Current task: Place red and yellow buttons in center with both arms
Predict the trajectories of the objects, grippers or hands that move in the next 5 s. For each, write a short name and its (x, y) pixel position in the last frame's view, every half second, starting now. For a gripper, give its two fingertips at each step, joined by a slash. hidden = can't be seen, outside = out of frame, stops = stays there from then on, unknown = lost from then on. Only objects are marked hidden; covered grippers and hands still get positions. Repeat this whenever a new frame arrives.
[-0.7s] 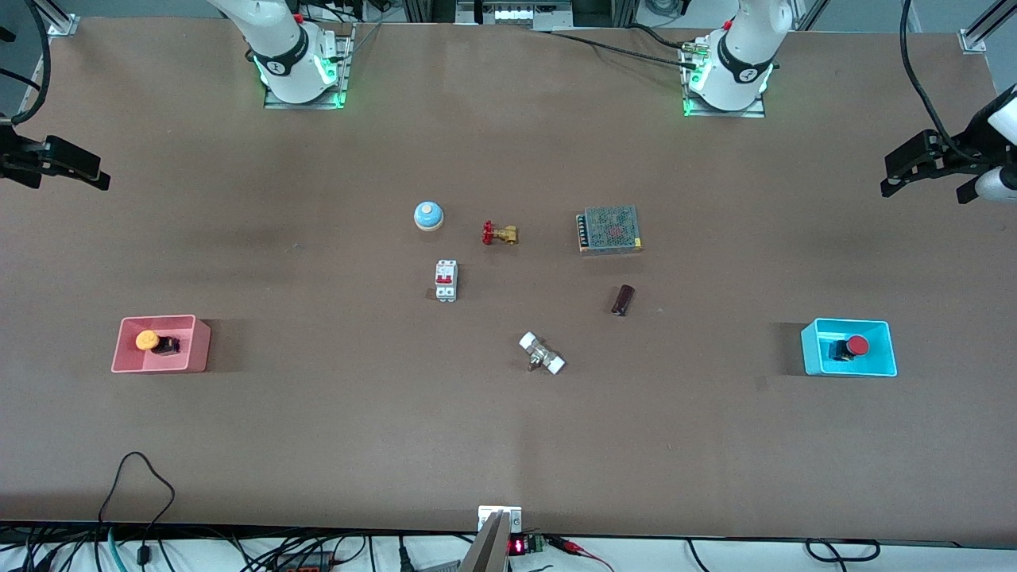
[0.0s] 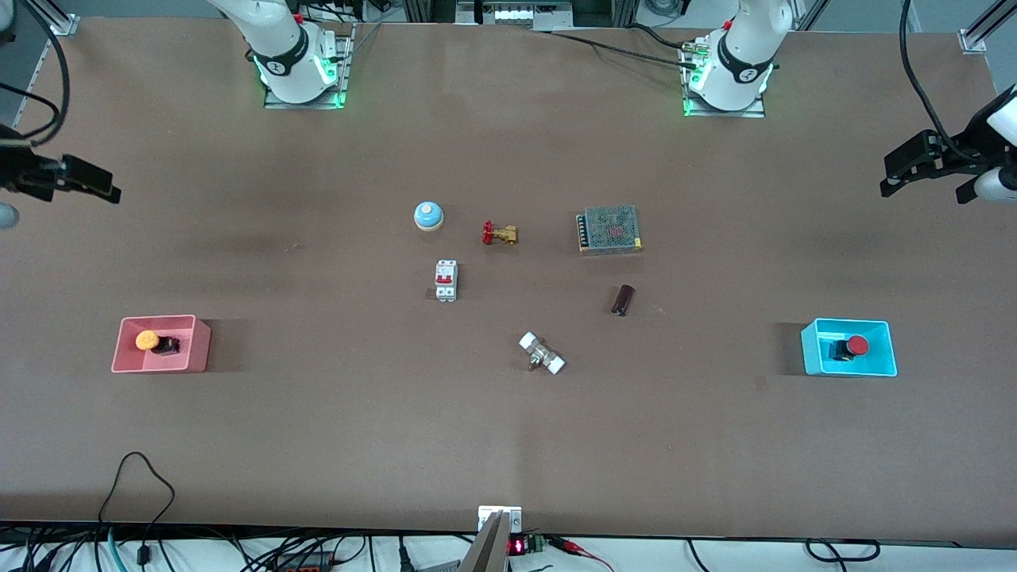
yellow push button: (156, 342) (156, 342) (156, 342) (156, 342) (156, 342) (156, 342) (156, 342) (152, 343) (138, 347) (157, 338) (248, 321)
red push button: (850, 348) (850, 348) (850, 348) (850, 348) (850, 348) (850, 348) (850, 348) (871, 353) (858, 346) (790, 333) (726, 330)
robot's left gripper: (884, 191)/(954, 198) (874, 201)/(940, 207) (892, 265)/(951, 265) (882, 317)/(934, 315) (847, 339)/(893, 338) (837, 341)/(881, 340) (844, 341)/(869, 340) (859, 349)/(878, 349) (866, 335)/(888, 335) (782, 320)/(802, 317) (711, 320)/(729, 315)
robot's right gripper: (53, 196)/(115, 198) (78, 272)/(135, 277) (84, 321)/(137, 323) (105, 337)/(154, 335) (122, 343)/(169, 341) (129, 342)/(175, 340) (133, 342)/(173, 341) (145, 343)/(169, 342) (136, 352)/(156, 350) (128, 343)/(152, 339) (240, 330)/(262, 326)

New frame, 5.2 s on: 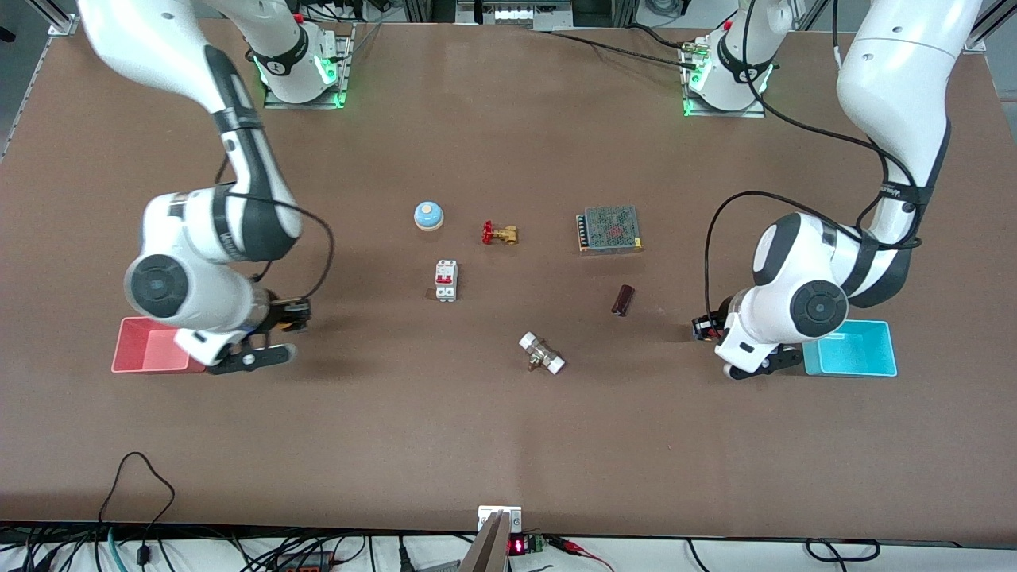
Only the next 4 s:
yellow push button: (289, 316) (317, 313) (345, 310) (372, 307) stops
robot's left gripper: (701, 322)/(719, 317) (695, 321)/(714, 316) (707, 333)/(747, 321) (765, 319)/(815, 308) (813, 297)/(870, 290) (847, 253)/(910, 249) (877, 216)/(945, 213) (887, 193)/(956, 189) (881, 181)/(947, 180)
robot's right gripper: (280, 322)/(301, 318) (340, 311)/(360, 310) (363, 308)/(382, 309) (363, 308)/(385, 309) (337, 306)/(383, 308) (284, 280)/(336, 285) (207, 266)/(261, 277) (62, 241)/(119, 248) (53, 207)/(117, 211)

